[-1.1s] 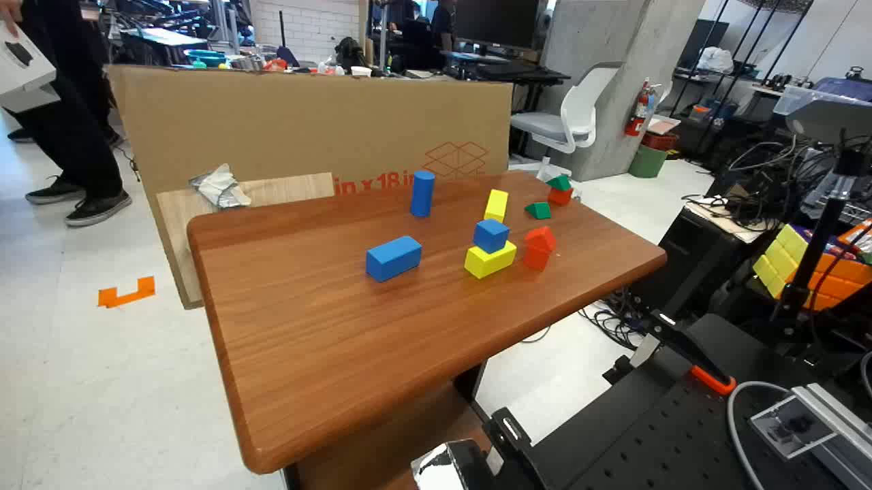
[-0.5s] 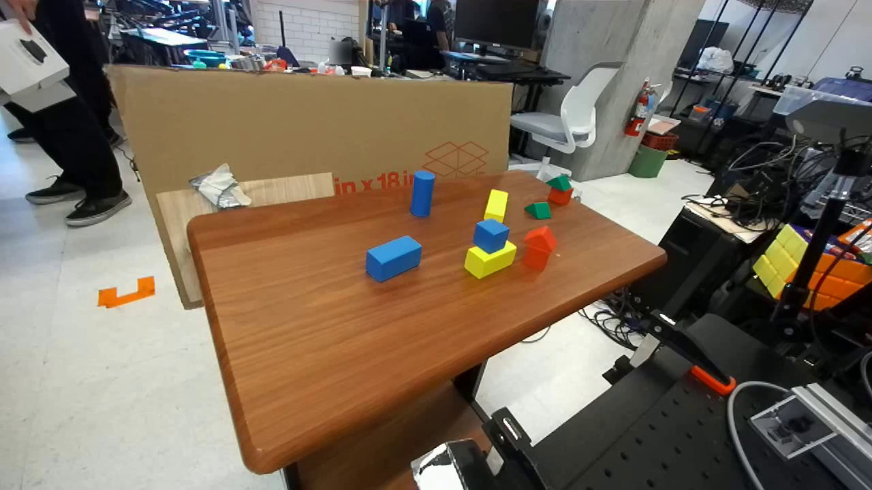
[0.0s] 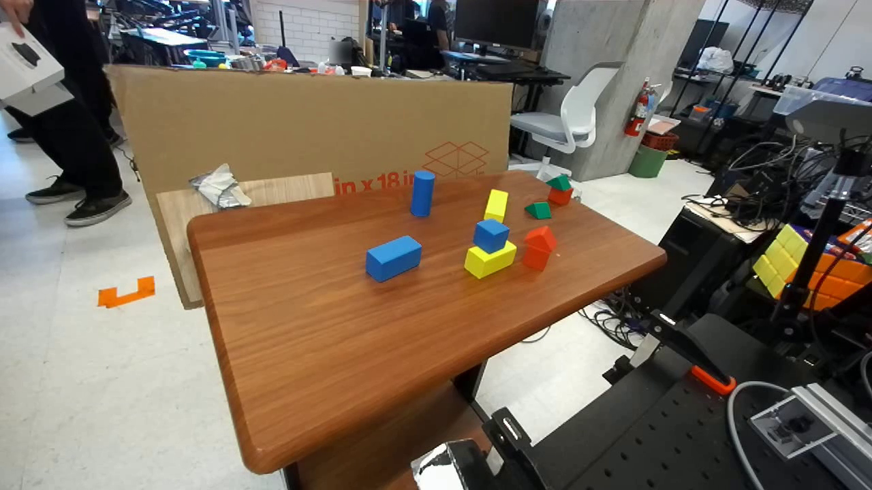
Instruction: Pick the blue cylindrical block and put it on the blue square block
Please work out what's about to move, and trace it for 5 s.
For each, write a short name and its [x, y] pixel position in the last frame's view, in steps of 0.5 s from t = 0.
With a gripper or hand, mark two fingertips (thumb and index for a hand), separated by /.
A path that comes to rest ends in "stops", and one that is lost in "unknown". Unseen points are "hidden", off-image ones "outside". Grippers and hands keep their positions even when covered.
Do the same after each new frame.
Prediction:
blue cylindrical block: [422, 193] [422, 193] [422, 193] [422, 193] [422, 193] [422, 193] [422, 193] [421, 193] [413, 176] [404, 155] [416, 153]
black two-finger gripper: outside outside outside [462, 106]/[515, 99] [431, 164]/[482, 155] [408, 181]/[458, 169] [414, 193]/[449, 182] [415, 194]/[437, 187] [407, 176]/[428, 170] [396, 155]/[420, 149] [407, 153]/[433, 147]
human hand: [22, 37]/[26, 20] [15, 35]/[21, 19] [13, 35]/[19, 19] [9, 35]/[16, 20] stops

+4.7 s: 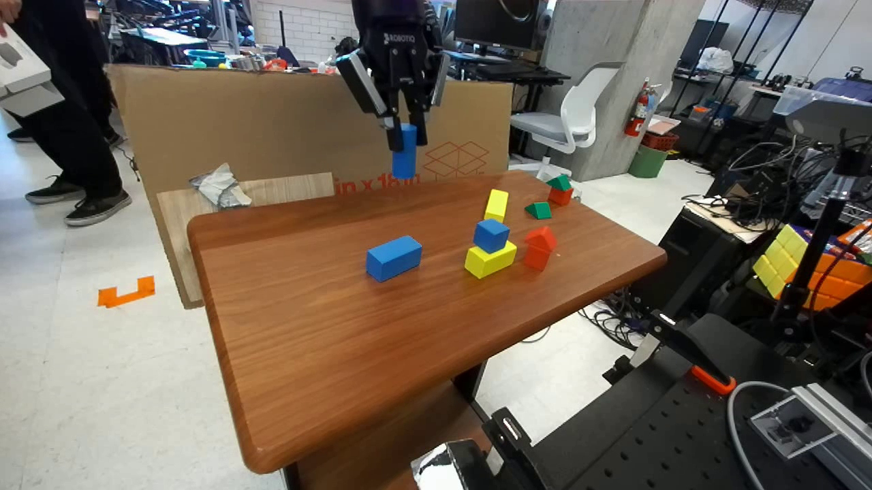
blue cylindrical block: [405, 151] [425, 156] [450, 173] [471, 175] [490, 178] [500, 181] [502, 190] [503, 198] stops
black two-finger gripper: [396, 151]/[421, 146] [417, 155]/[443, 149] [443, 171]/[469, 166] [465, 174]/[491, 170] [484, 176]/[512, 174] [495, 180]/[522, 177] [496, 188]/[523, 185] [498, 196]/[524, 194] [499, 201]/[525, 199] [487, 198]/[533, 193] [474, 162]/[534, 166]

